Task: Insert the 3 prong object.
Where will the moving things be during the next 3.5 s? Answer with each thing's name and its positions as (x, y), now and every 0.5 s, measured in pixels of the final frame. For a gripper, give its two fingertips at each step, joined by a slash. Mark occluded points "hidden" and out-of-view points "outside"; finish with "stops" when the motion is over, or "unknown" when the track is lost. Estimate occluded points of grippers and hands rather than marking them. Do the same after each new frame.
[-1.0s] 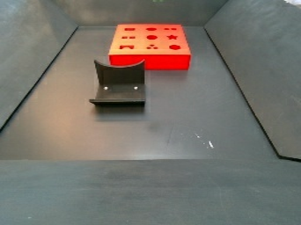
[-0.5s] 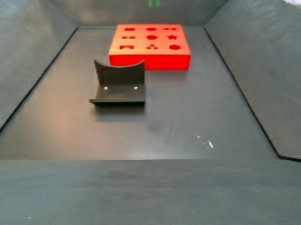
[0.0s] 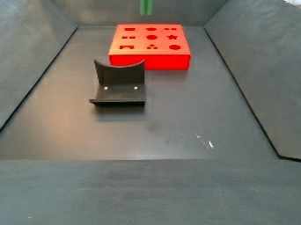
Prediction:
green three-prong peg: (146, 7) (144, 13) (147, 17) (151, 20) (153, 21) (152, 22) (151, 27) (150, 32)
gripper: outside outside outside (143, 0)/(162, 1) (144, 1)/(163, 1) (143, 3)/(162, 4) (142, 11)/(160, 12) (141, 21)/(159, 22)

